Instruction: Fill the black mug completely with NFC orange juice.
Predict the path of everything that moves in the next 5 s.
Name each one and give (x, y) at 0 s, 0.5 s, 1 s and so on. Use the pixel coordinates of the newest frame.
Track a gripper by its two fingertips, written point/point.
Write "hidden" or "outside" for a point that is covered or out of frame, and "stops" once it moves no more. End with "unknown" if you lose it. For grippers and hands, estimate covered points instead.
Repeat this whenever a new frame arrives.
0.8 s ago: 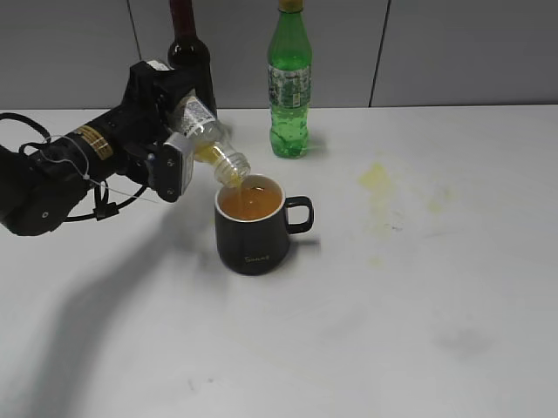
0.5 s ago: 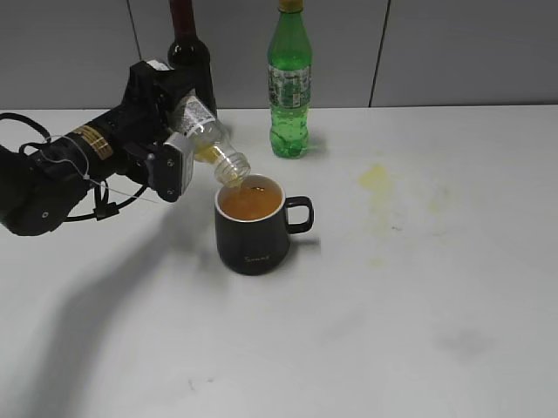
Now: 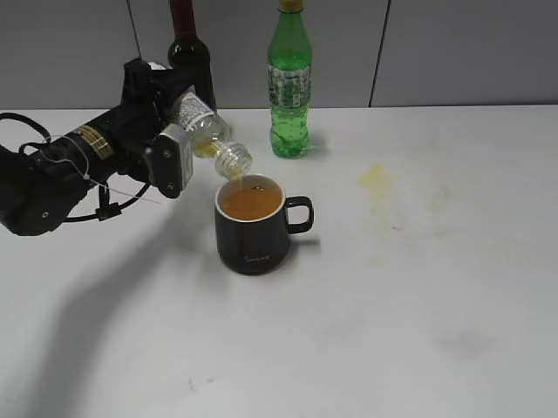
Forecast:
clear orange juice bottle: (195, 117) (180, 101) (144, 90) (133, 95) (128, 102) (122, 109) stops
robot's left gripper: (198, 72)/(197, 102) (187, 70)/(207, 105) (147, 88)/(179, 103) (105, 96)/(138, 103) (116, 100)/(147, 105) (123, 120)/(153, 125) (120, 121)/(161, 129) (119, 123)/(161, 129) (103, 136)/(147, 142) (68, 125)/(117, 131) outside/(54, 171)

